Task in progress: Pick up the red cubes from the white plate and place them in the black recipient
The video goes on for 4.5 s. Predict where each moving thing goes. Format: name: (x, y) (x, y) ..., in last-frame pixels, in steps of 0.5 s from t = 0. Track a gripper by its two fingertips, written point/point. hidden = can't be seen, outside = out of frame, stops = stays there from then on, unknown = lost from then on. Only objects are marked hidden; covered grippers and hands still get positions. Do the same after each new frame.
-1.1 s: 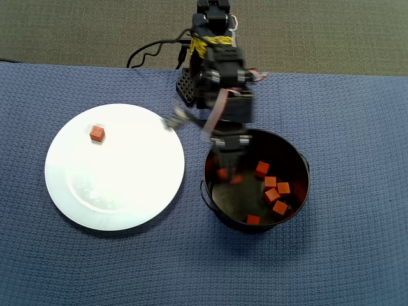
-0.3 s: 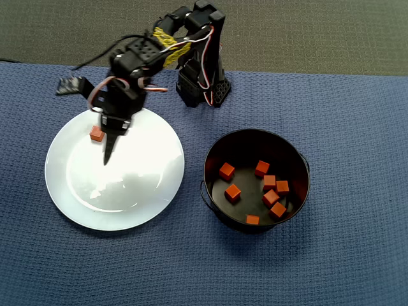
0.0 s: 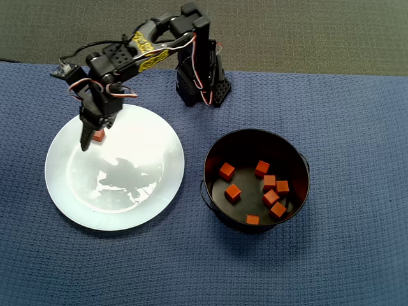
red cube: (97, 133) hidden (97, 133) (97, 133) (98, 132) (98, 128) (130, 146) (210, 183) (253, 198) (256, 198)
gripper: (107, 131)/(91, 147) (119, 128)/(108, 149) (116, 126)/(114, 148) (105, 125)/(103, 144) (103, 126)/(100, 136) (100, 124)/(99, 126) (118, 142)/(117, 143) (230, 168)/(231, 170) (205, 156)/(218, 175) (186, 134)/(190, 150)

